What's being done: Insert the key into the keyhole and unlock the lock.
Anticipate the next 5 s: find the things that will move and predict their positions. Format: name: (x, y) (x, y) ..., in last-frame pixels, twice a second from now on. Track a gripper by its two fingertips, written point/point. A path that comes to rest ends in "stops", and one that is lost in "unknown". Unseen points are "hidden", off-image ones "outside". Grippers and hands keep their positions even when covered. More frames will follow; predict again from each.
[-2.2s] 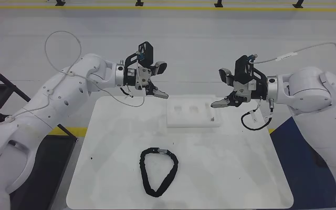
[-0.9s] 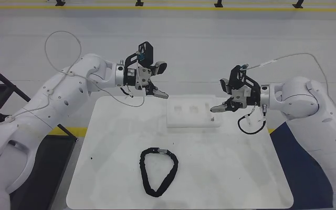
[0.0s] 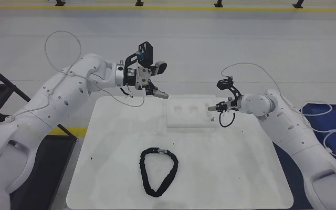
silver key: (212, 119) (212, 119) (212, 119) (212, 119) (212, 119) (211, 119) (210, 117) (209, 112) (200, 116) (213, 108) (217, 105)
left gripper: (168, 97)/(166, 64) (168, 97)/(166, 64) (168, 97)/(166, 64) (168, 97)/(166, 64) (168, 97)/(166, 64) (168, 97)/(166, 64) (168, 97)/(166, 64) (168, 97)/(166, 64) (168, 97)/(166, 64) (168, 97)/(166, 64) (166, 110)/(165, 79)
right gripper: (208, 109)/(216, 104) (207, 110)/(214, 107) (205, 113)/(214, 112) (203, 117)/(214, 117) (203, 119)/(214, 121) (206, 118)/(213, 120) (208, 116)/(212, 119) (208, 110)/(211, 113) (201, 115)/(203, 117) (215, 109)/(217, 108) (220, 107)/(221, 106)

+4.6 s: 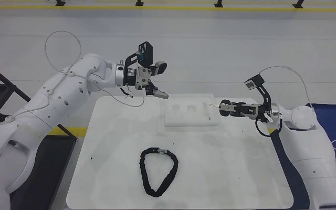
silver key: (216, 106) (217, 105) (218, 105) (219, 104) (219, 104) (219, 104) (219, 104) (219, 104) (217, 106) (216, 108) (213, 113)
black chain lock: (159, 171) (159, 171) (159, 171) (159, 171) (159, 171) (159, 171) (159, 171) (159, 170) (161, 166) (162, 161) (166, 154)
left gripper: (168, 97)/(166, 64) (165, 114)/(165, 83) (162, 130)/(163, 102) (160, 147)/(162, 121) (161, 150)/(162, 124) (161, 154)/(162, 128) (160, 159)/(163, 132) (160, 161)/(164, 136) (164, 152)/(166, 135) (168, 144)/(169, 134) (174, 136)/(173, 132)
right gripper: (219, 107)/(220, 106) (220, 107)/(222, 106) (221, 106)/(223, 105) (222, 106)/(224, 104) (222, 106)/(224, 104) (222, 106)/(224, 104) (222, 106)/(224, 104) (222, 106)/(223, 105) (220, 108)/(222, 107) (219, 109)/(220, 108) (216, 114)/(217, 113)

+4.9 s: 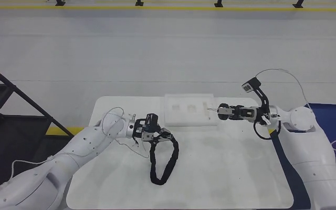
silver key: (215, 110) (208, 125) (206, 130) (205, 133) (205, 135) (205, 132) (205, 129) (205, 129) (203, 129) (201, 130) (201, 132)
black chain lock: (164, 158) (177, 137) (180, 134) (181, 136) (183, 137) (187, 140) (189, 138) (189, 136) (190, 138) (190, 139) (187, 141)
left gripper: (171, 137)/(171, 133) (183, 130)/(182, 127) (188, 128)/(187, 125) (191, 126)/(191, 123) (195, 125)/(194, 123) (198, 127)/(198, 124) (200, 129)/(200, 125) (200, 128)/(200, 125) (201, 128)/(201, 125) (201, 129)/(201, 126) (198, 131)/(197, 128)
right gripper: (217, 111)/(218, 110) (210, 125)/(212, 125) (208, 130)/(209, 130) (206, 134)/(208, 132) (205, 136)/(207, 134) (205, 134)/(207, 132) (205, 131)/(206, 129) (204, 130)/(206, 129) (203, 130)/(205, 128) (201, 131)/(203, 129) (199, 141)/(207, 124)

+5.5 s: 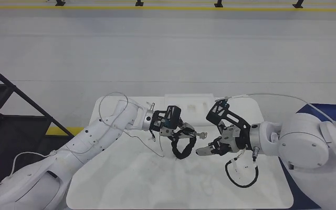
silver key: (200, 135) (197, 134) (196, 133) (196, 131) (196, 130) (196, 129) (195, 128) (190, 129) (186, 140) (185, 147) (185, 151)
black chain lock: (184, 143) (180, 143) (179, 143) (179, 143) (180, 142) (182, 144) (185, 146) (183, 147) (180, 148) stops
left gripper: (195, 133)/(194, 130) (192, 133)/(191, 129) (191, 133)/(190, 128) (190, 133)/(190, 128) (190, 134)/(191, 128) (190, 134)/(191, 128) (188, 133)/(190, 127) (182, 133)/(184, 128) (177, 142)/(180, 138) (176, 133)/(178, 116) (174, 116)/(175, 85)
right gripper: (196, 152)/(211, 120) (201, 152)/(213, 118) (201, 147)/(209, 119) (198, 141)/(202, 122) (195, 134)/(195, 125) (196, 132)/(195, 126) (196, 135)/(199, 119) (194, 143)/(209, 110) (197, 144)/(214, 110) (201, 136)/(214, 104) (204, 124)/(215, 92)

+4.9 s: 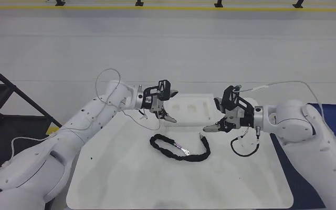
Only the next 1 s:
left gripper: (176, 122)/(177, 92) (167, 94)/(165, 61) (165, 83)/(161, 49)
right gripper: (203, 130)/(215, 99) (209, 103)/(218, 71) (209, 90)/(218, 58)

